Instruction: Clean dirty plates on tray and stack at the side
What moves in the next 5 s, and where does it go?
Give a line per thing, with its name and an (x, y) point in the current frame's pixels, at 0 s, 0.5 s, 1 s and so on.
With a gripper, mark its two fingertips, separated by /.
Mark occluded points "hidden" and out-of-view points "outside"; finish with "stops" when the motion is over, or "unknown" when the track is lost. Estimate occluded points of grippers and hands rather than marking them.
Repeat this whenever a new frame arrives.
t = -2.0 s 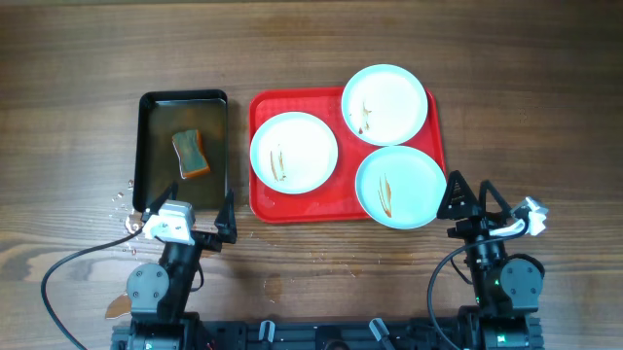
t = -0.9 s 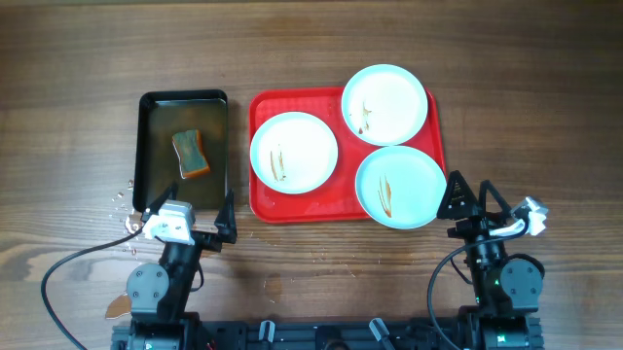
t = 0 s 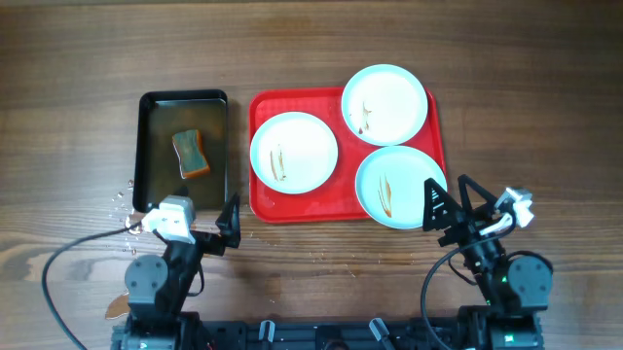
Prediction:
green and orange sponge: (191, 154) (191, 154) (191, 154) (191, 154) (191, 154) (191, 154) (191, 154) (191, 153) (197, 148) (208, 130) (215, 135)
light blue plate: (294, 153) (294, 153) (294, 153) (294, 153) (294, 153) (293, 148) (291, 140) stops
robot's left gripper: (187, 187)/(235, 194) (176, 161)/(227, 158) (189, 163)/(237, 152) (157, 162)/(195, 140) (155, 161)/(195, 132) (156, 154)/(196, 126) (184, 142)/(201, 132) (179, 153)/(203, 141) (195, 155)/(196, 155) (209, 126)/(209, 126) (201, 127)/(201, 127)
robot's right gripper: (429, 179)/(461, 176) (421, 125)/(460, 131) (357, 127)/(398, 128) (319, 140)/(346, 144) (332, 140)/(336, 140) (328, 150)/(339, 151) (333, 148)/(333, 148) stops

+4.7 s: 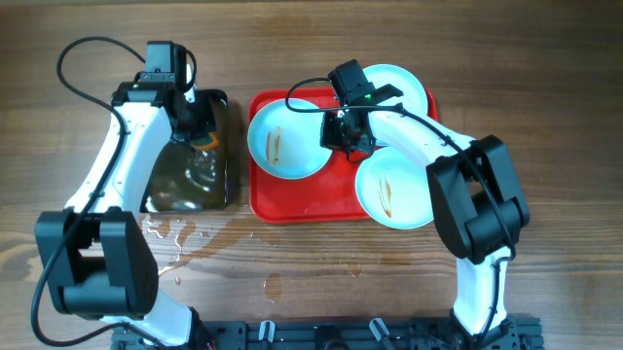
green and orange sponge: (202, 131) (223, 138) (244, 144) (265, 151) (262, 151) (264, 154) (268, 159) (272, 163) (254, 145) (237, 126) (223, 110)
light blue plate: (289, 138) (288, 140) (288, 142) (287, 144) (286, 149) (285, 149) (285, 148) (285, 147) (297, 134) (310, 121) (318, 113)
robot's left gripper: (202, 126)/(202, 126) (203, 126)/(204, 126) (290, 144)/(290, 144) (270, 154)/(270, 154) (258, 137)/(258, 137) (297, 143)/(297, 143) (308, 154)/(308, 154) (268, 164)/(268, 164) (274, 133)/(274, 133) (250, 114)/(250, 114) (219, 111)/(219, 111)
robot's right gripper: (331, 144)/(331, 144) (331, 144)/(332, 144) (332, 144)/(332, 144) (327, 148)/(327, 148) (325, 148)/(326, 148) (325, 148)/(325, 148) (325, 148)/(325, 148) (325, 149)/(325, 149) (325, 149)/(325, 149) (325, 148)/(325, 148) (373, 122)/(374, 122)

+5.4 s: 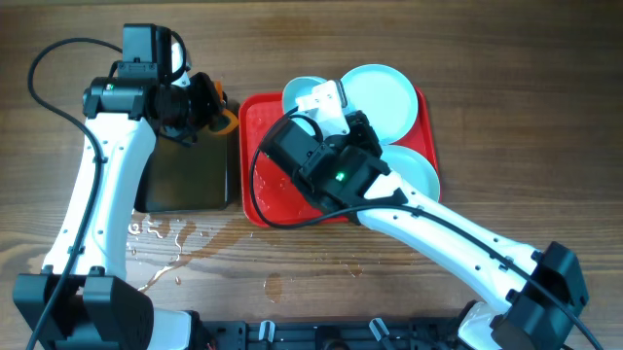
green and orange sponge: (223, 108) (223, 108) (223, 108) (223, 108) (228, 109) (229, 110) (230, 110) (231, 111) (255, 136) (285, 170) (287, 166)
light blue plate: (311, 120) (294, 135) (464, 83) (486, 124) (491, 132) stops
light blue plate: (393, 187) (393, 187) (393, 187) (393, 187) (393, 187) (393, 187) (361, 179) (322, 170) (304, 165) (300, 164) (296, 166)
robot's left gripper: (218, 109)/(218, 109) (218, 108)/(218, 108) (218, 108)/(218, 108) (218, 108)/(219, 108) (224, 109)/(224, 109) (225, 110)/(226, 110) (225, 110)/(226, 109) (225, 110)/(226, 110) (275, 122)/(275, 122) (293, 177)/(293, 177) (283, 182)/(283, 182)
robot's right gripper: (362, 113)/(362, 112) (339, 120)/(340, 120) (511, 105)/(511, 105) (525, 157)/(529, 162) (455, 149)/(470, 159) (436, 191)/(448, 195) (405, 197)/(406, 197) (341, 177)/(349, 181) (346, 167)/(346, 167) (344, 167)/(344, 167) (340, 167)/(341, 167)

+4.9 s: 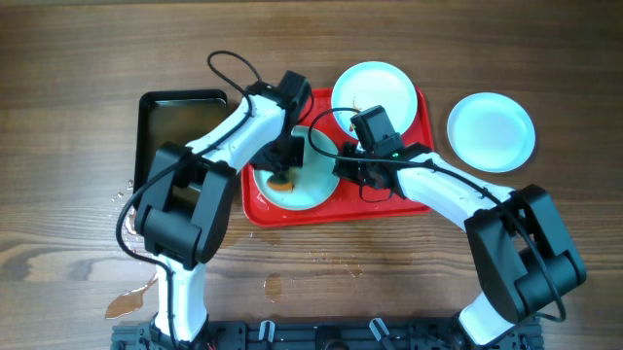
green and orange sponge: (283, 170) (300, 149) (287, 138) (275, 128) (263, 119) (257, 116) (250, 112) stops
light blue plate: (296, 168) (298, 157) (296, 158) (294, 159) (296, 159) (313, 152) (330, 145) (403, 112) (464, 125) (488, 130) (488, 130)
light blue plate: (374, 102) (374, 102) (374, 102) (374, 102) (374, 102) (374, 102) (374, 102) (374, 102) (374, 102) (379, 105) (386, 118)
robot's left gripper: (282, 169)/(282, 169) (297, 149)/(297, 149) (317, 164)/(317, 164) (269, 117)/(269, 117) (265, 117)/(265, 117) (247, 109)/(247, 109) (246, 108)/(246, 108) (246, 108)/(246, 108) (246, 108)/(246, 108) (245, 113)/(245, 113) (245, 114)/(245, 114)
robot's right gripper: (341, 167)/(342, 167) (341, 165)/(341, 165) (342, 164)/(343, 165) (336, 163)/(340, 165) (353, 156)/(353, 156) (396, 129)/(397, 129) (383, 115)/(384, 115) (495, 120)/(495, 120) (499, 132)/(519, 153) (396, 131)/(402, 135) (361, 189)/(365, 191)

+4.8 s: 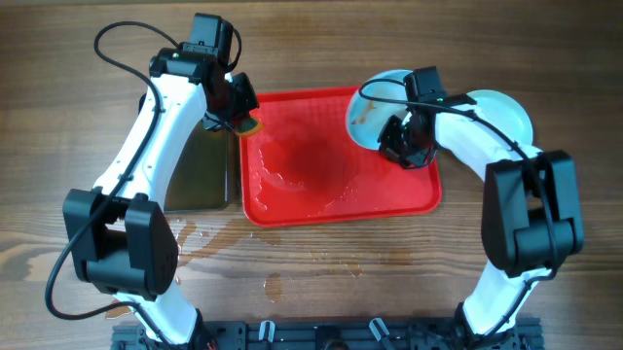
green and orange sponge: (246, 115) (246, 115) (246, 115) (246, 115) (247, 113) (258, 124) (278, 130) (294, 147) (284, 144) (287, 140) (287, 139)
light blue plate: (387, 110) (385, 129) (358, 151) (331, 169) (308, 175) (291, 154) stops
robot's left gripper: (245, 114)/(245, 113) (245, 114)/(245, 114) (245, 113)/(245, 113) (245, 113)/(245, 113) (245, 111)/(246, 111) (255, 119)/(256, 119) (274, 152)/(274, 153) (276, 132)/(276, 132) (284, 135)/(284, 135) (294, 164)/(294, 164) (288, 178)/(288, 178)
robot's right gripper: (380, 155)/(387, 159) (402, 141)/(418, 149) (402, 160)/(402, 161) (357, 136)/(379, 136) (347, 165)/(350, 166) (332, 162)/(332, 162) stops

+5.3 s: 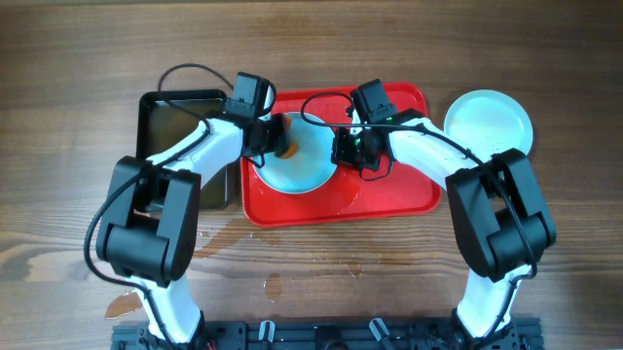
green and orange sponge: (284, 137) (279, 150) (252, 120) (255, 131) (255, 132) (255, 132) (244, 135) (215, 141) (198, 148) (192, 155) (191, 157)
light blue plate: (294, 153) (294, 155) (312, 153) (362, 143) (382, 120) (392, 110) (434, 113) (471, 123) (488, 128) stops
robot's left gripper: (284, 140)/(284, 140) (302, 152)/(302, 152) (248, 129)/(249, 129) (256, 134)/(256, 134) (255, 134)/(255, 133) (255, 133)/(255, 133) (254, 133)/(254, 133) (236, 136)/(236, 136) (187, 153)/(187, 152) (159, 132)/(204, 109) (154, 122)/(200, 98)
robot's right gripper: (335, 161)/(335, 161) (335, 161)/(335, 161) (351, 152)/(352, 152) (414, 148)/(415, 148) (438, 122)/(438, 122) (433, 120)/(434, 120) (544, 145)/(544, 145) (500, 148)/(509, 156) (456, 124)/(476, 134) (462, 120)/(495, 131) (495, 161)/(556, 170)

